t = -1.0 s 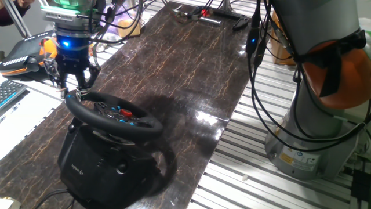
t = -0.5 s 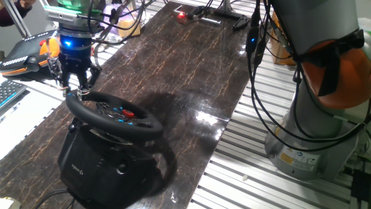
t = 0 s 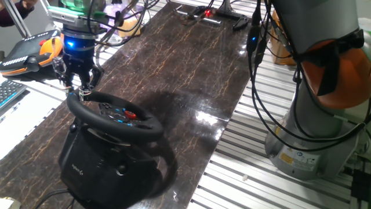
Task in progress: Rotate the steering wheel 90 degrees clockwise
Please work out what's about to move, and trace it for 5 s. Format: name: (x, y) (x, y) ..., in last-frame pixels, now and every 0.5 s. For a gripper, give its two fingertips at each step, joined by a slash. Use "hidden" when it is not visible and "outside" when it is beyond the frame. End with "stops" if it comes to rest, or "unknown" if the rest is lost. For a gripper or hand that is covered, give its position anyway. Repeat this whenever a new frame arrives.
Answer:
gripper: (71, 97)/(81, 100) (74, 97)/(84, 100) (76, 96)/(85, 100) (79, 95)/(86, 99) (84, 95)/(90, 99) (87, 95)/(93, 99) (91, 95)/(96, 100) (94, 96)/(99, 101) (97, 97)/(102, 101) (99, 98)/(104, 102) (102, 98)/(106, 102)

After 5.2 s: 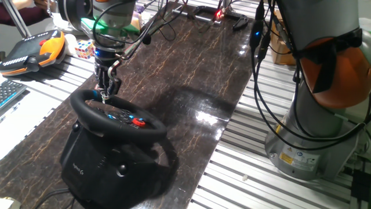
gripper: (103, 98)/(107, 102) (106, 99)/(109, 103) (107, 99)/(111, 105) (105, 95)/(111, 103) (103, 90)/(109, 98) (103, 85)/(109, 92) (105, 85)/(105, 85) (97, 83)/(97, 83) (99, 81)/(99, 81) (111, 82)/(112, 82) (113, 82)/(113, 82)

